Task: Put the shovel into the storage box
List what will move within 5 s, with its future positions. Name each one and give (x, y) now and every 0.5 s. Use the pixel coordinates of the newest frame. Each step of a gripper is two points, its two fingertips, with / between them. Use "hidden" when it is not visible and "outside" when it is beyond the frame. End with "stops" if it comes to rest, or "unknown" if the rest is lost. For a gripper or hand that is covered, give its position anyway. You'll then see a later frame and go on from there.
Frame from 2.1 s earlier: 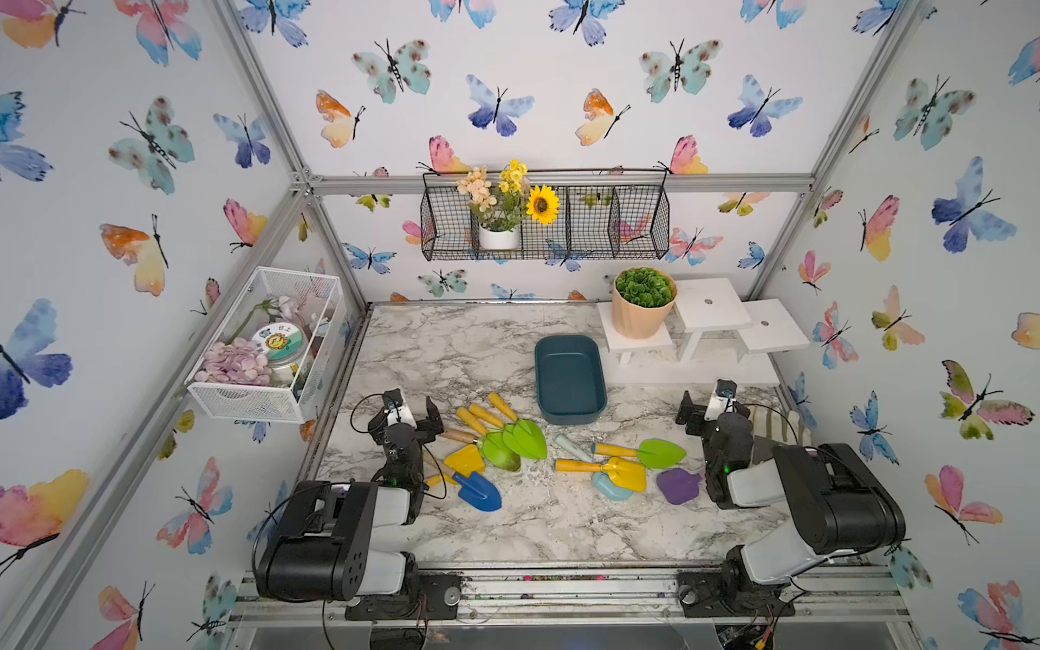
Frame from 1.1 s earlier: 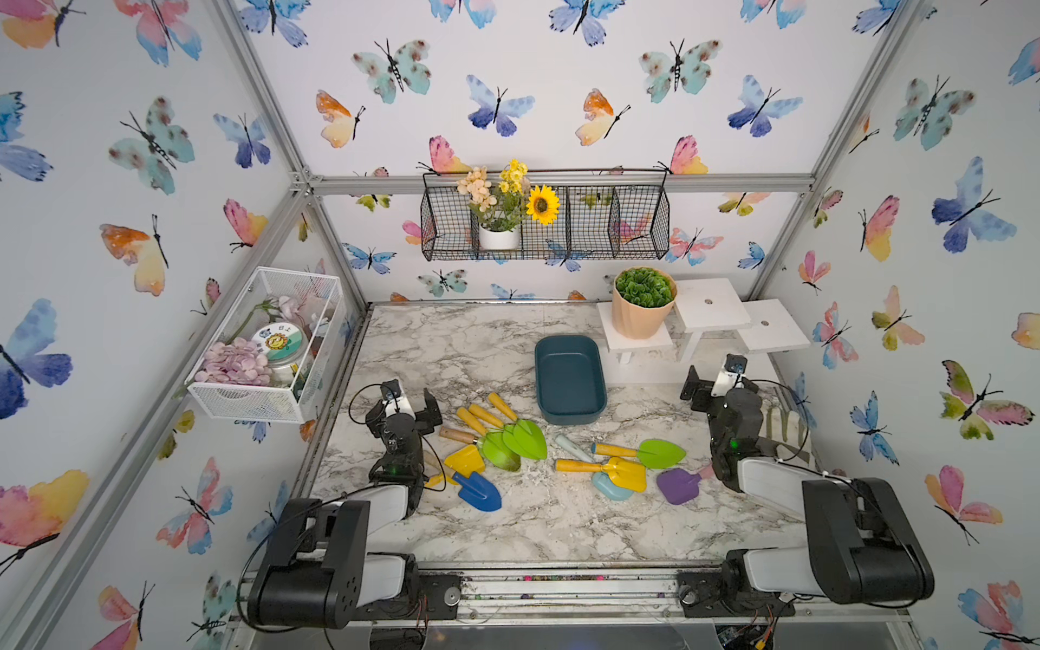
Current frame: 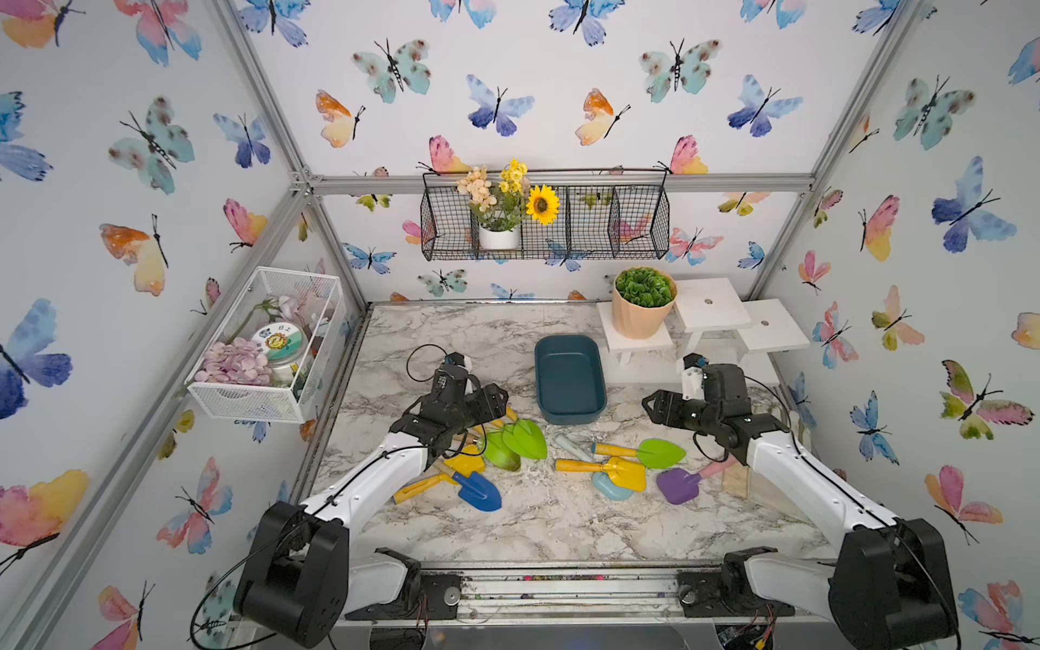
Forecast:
green shovel with yellow handle: (645, 453) (645, 453) (645, 453) (645, 453) (647, 452) (646, 451) (641, 442) (632, 409) (599, 384) (565, 369) (559, 380)
right gripper: (645, 413)/(645, 396) (621, 437)/(622, 421) (609, 451)/(611, 433) (609, 455)/(615, 439) (618, 447)/(625, 437) (625, 441)/(633, 433) (626, 429)/(634, 423) (622, 400)/(630, 395) (591, 374)/(599, 369) (559, 354)/(567, 353) (552, 366)/(561, 364)

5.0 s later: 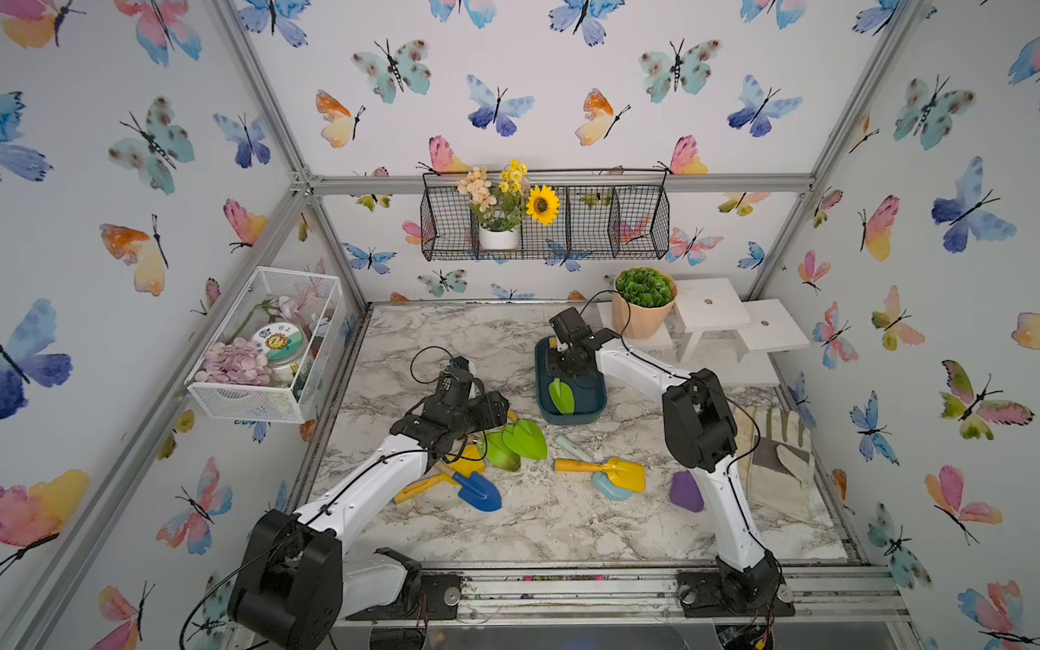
purple shovel with pink handle: (691, 474) (691, 474) (691, 474) (691, 474) (691, 474) (691, 474) (691, 474) (691, 474) (688, 468) (668, 449) (627, 432)
left gripper: (502, 396)/(507, 414) (500, 398)/(505, 416) (496, 401)/(501, 419) (514, 405)/(517, 425) (543, 407)/(542, 429) (567, 408)/(563, 431) (575, 409)/(570, 433) (575, 411)/(570, 435) (573, 409)/(568, 433) (565, 399)/(562, 422) (562, 388)/(561, 408)
right gripper: (552, 366)/(561, 364) (552, 367)/(570, 366) (557, 364)/(575, 366) (578, 385)/(589, 372) (613, 414)/(628, 404) (656, 444)/(680, 445) (675, 459)/(701, 463) (679, 462)/(700, 463) (682, 454)/(693, 454) (664, 435)/(675, 434) (620, 420)/(627, 414)

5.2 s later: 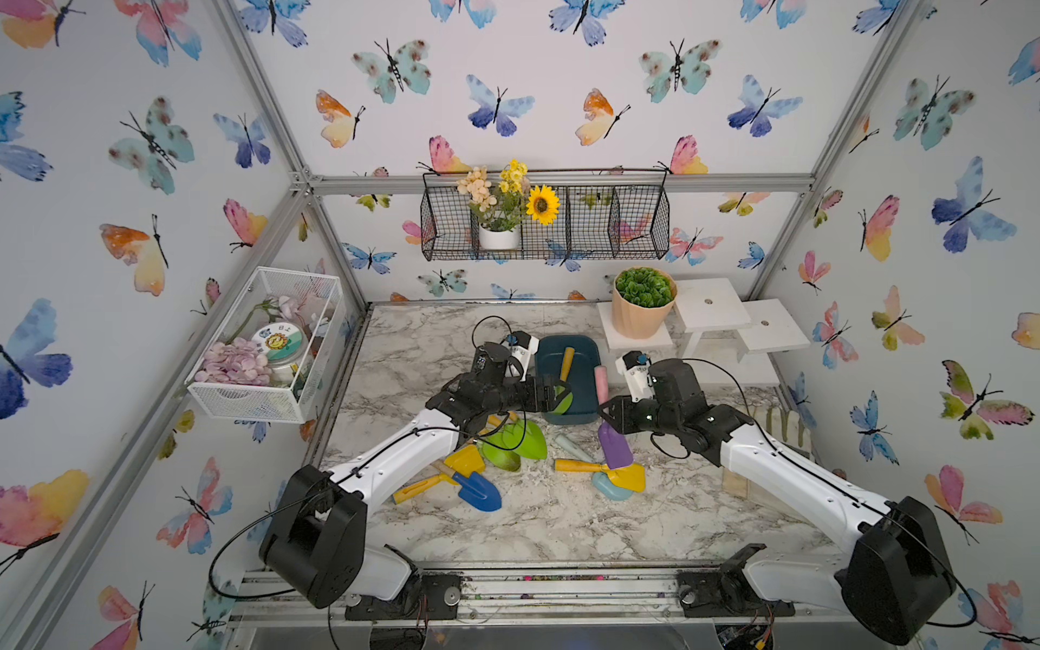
purple shovel with pink handle: (611, 426) (597, 417) (587, 412) (583, 407) (575, 387) (565, 369) (556, 375) (556, 383) stops
left gripper: (561, 383)/(561, 403) (568, 380)/(567, 398) (574, 375)/(573, 392) (580, 369)/(578, 381) (572, 350)/(571, 359) (562, 335)/(562, 343) (554, 343)/(554, 351) (554, 344)/(552, 358) (546, 339)/(544, 360) (531, 349)/(531, 372) (505, 379)/(509, 401)
right gripper: (603, 414)/(608, 406) (590, 407)/(595, 399) (582, 405)/(587, 396) (576, 405)/(581, 393) (591, 413)/(593, 395) (606, 420)/(606, 399) (608, 422)/(608, 401) (608, 423)/(608, 402) (605, 424)/(605, 403) (595, 421)/(595, 400) (583, 418)/(580, 398)

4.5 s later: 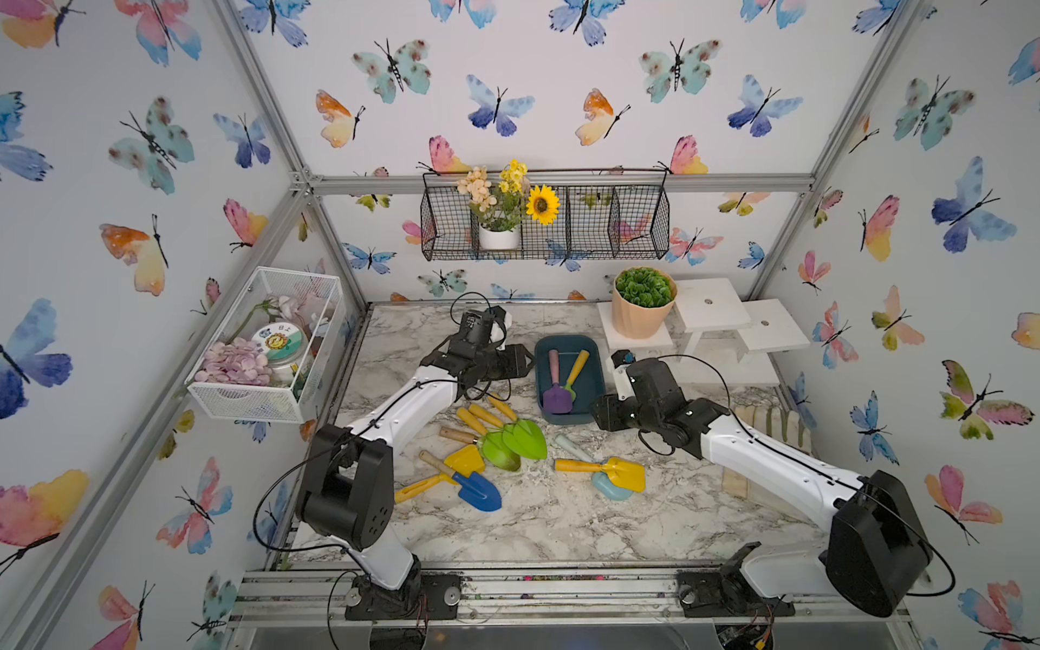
yellow scoop with wooden handle: (606, 471) (606, 471) (606, 471) (606, 471) (606, 471) (606, 473) (605, 475) (605, 477) (601, 469) (577, 438) (556, 401)
left gripper: (531, 349)/(531, 372) (505, 379)/(509, 401) (496, 397)/(499, 419) (489, 409)/(494, 431) (489, 409)/(494, 431) (489, 409)/(494, 431) (490, 409)/(494, 431) (491, 409)/(495, 431) (492, 404)/(497, 425) (496, 395)/(500, 417) (497, 391)/(503, 412)
right gripper: (595, 421)/(595, 400) (583, 418)/(580, 398) (582, 436)/(580, 418) (579, 455)/(580, 437) (579, 478)/(583, 458) (580, 476)/(585, 464) (581, 472)/(588, 462) (583, 469)/(590, 460) (581, 460)/(589, 452) (562, 429)/(570, 422) (545, 391)/(554, 385)

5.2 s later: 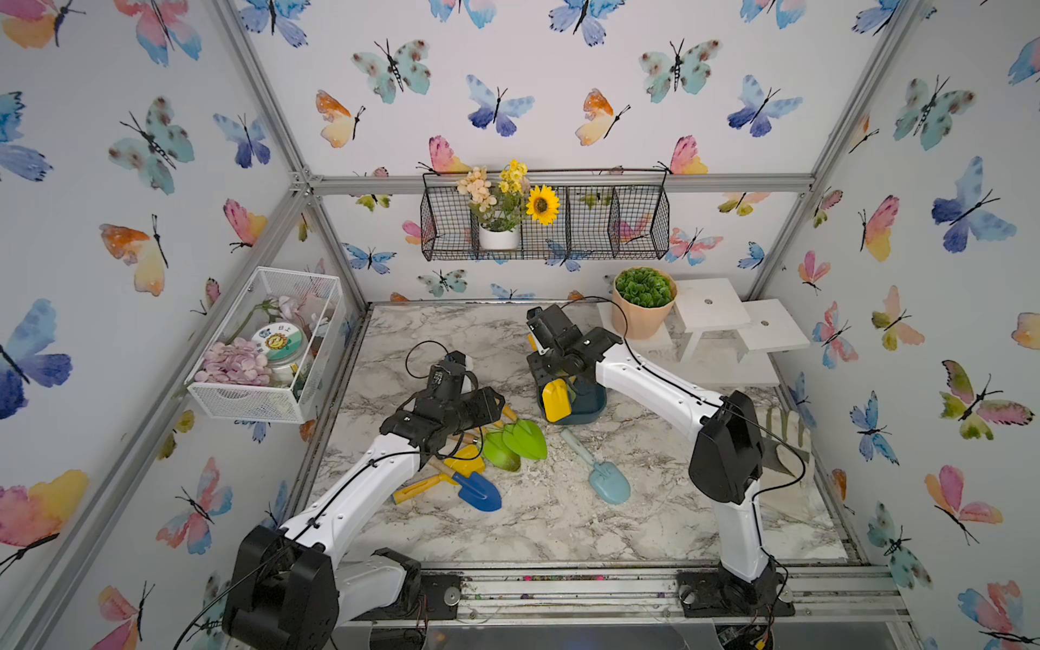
yellow scoop with wooden handle: (549, 385) (557, 366) (557, 376) (560, 380) stops
left gripper: (497, 390)/(504, 411) (497, 390)/(504, 411) (499, 390)/(505, 411) (499, 390)/(505, 411) (499, 390)/(505, 411) (498, 390)/(505, 411) (493, 394)/(500, 415) (480, 412)/(487, 433) (471, 434)/(469, 455) (463, 455)/(449, 478) (459, 462)/(446, 480)
right gripper: (540, 375)/(549, 370) (551, 354)/(561, 353) (551, 362)/(561, 360) (552, 365)/(562, 364) (546, 367)/(568, 364) (553, 372)/(574, 367) (558, 382)/(572, 370) (559, 401)/(564, 383) (562, 410)/(565, 391) (566, 418)/(568, 398) (567, 419)/(569, 400)

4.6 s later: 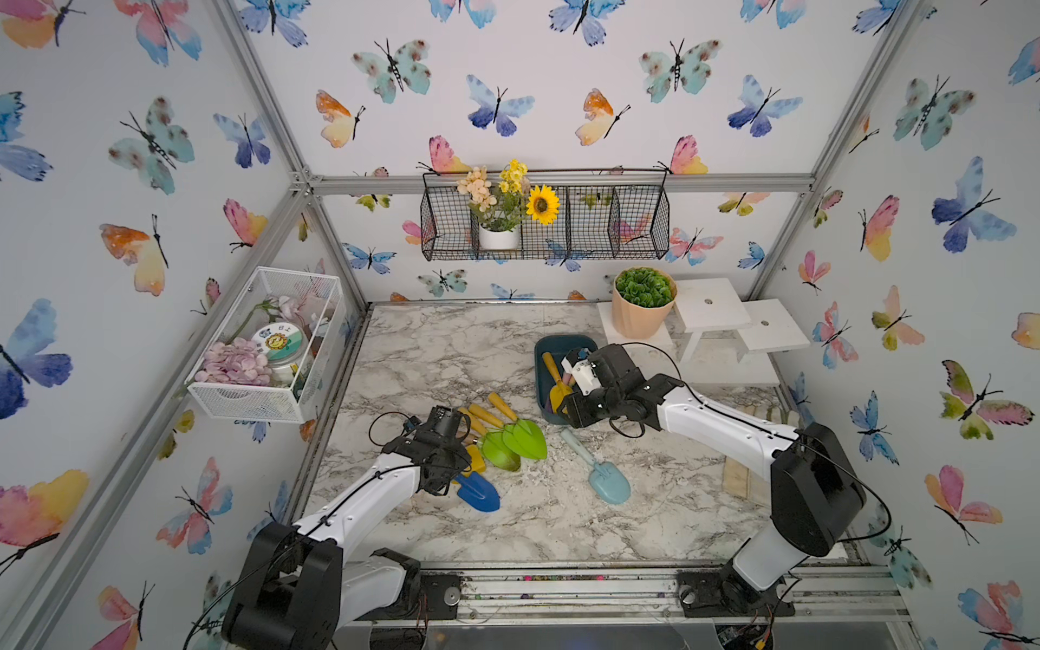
blue shovel with wooden handle: (465, 483) (464, 483) (462, 484) (461, 482) (466, 463) (486, 430) (518, 397) (550, 371) (573, 365) (585, 377) (583, 382)
left gripper: (461, 460)/(445, 483) (459, 462)/(446, 480) (456, 465)/(446, 477) (453, 464)/(447, 472) (459, 445)/(452, 453) (480, 412)/(472, 418) (514, 380)/(506, 385) (549, 356)/(541, 360) (575, 352)/(567, 355) (588, 363)/(578, 365) (591, 368)/(573, 372)
right gripper: (567, 419)/(569, 400) (567, 419)/(569, 400) (567, 419)/(569, 400) (567, 419)/(569, 400) (567, 419)/(569, 400) (569, 419)/(570, 399) (575, 420)/(574, 399) (589, 422)/(587, 401) (606, 422)/(605, 401) stops

